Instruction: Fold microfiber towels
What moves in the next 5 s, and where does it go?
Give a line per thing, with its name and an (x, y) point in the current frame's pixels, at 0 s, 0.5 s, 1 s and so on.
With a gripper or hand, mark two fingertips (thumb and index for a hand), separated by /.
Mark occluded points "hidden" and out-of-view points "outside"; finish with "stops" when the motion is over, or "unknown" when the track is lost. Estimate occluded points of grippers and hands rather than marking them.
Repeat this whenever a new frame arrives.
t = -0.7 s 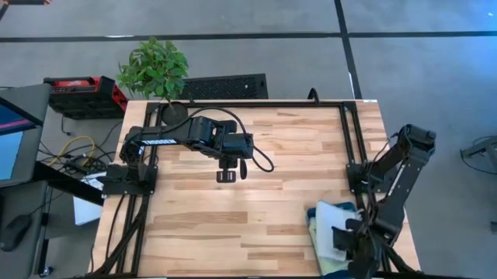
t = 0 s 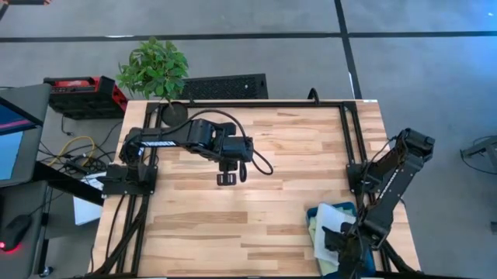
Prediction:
human hand: outside outside outside outside outside outside outside outside (0, 277)/(2, 265) (0, 252)/(6, 240) (0, 238)/(8, 226)
robot's left gripper: (236, 155)/(236, 162) (235, 160)/(234, 164) (207, 148)/(207, 148) (194, 152)/(194, 152) (187, 154)/(187, 154) (189, 157)/(189, 157) (190, 158)/(190, 158) (194, 161)/(194, 161) stops
robot's right gripper: (342, 266)/(342, 260) (342, 267)/(341, 256) (322, 221)/(321, 220) (321, 192)/(320, 191) (308, 187)/(307, 186) (299, 180)/(299, 179) (299, 178)/(298, 178) (302, 181)/(301, 180) stops

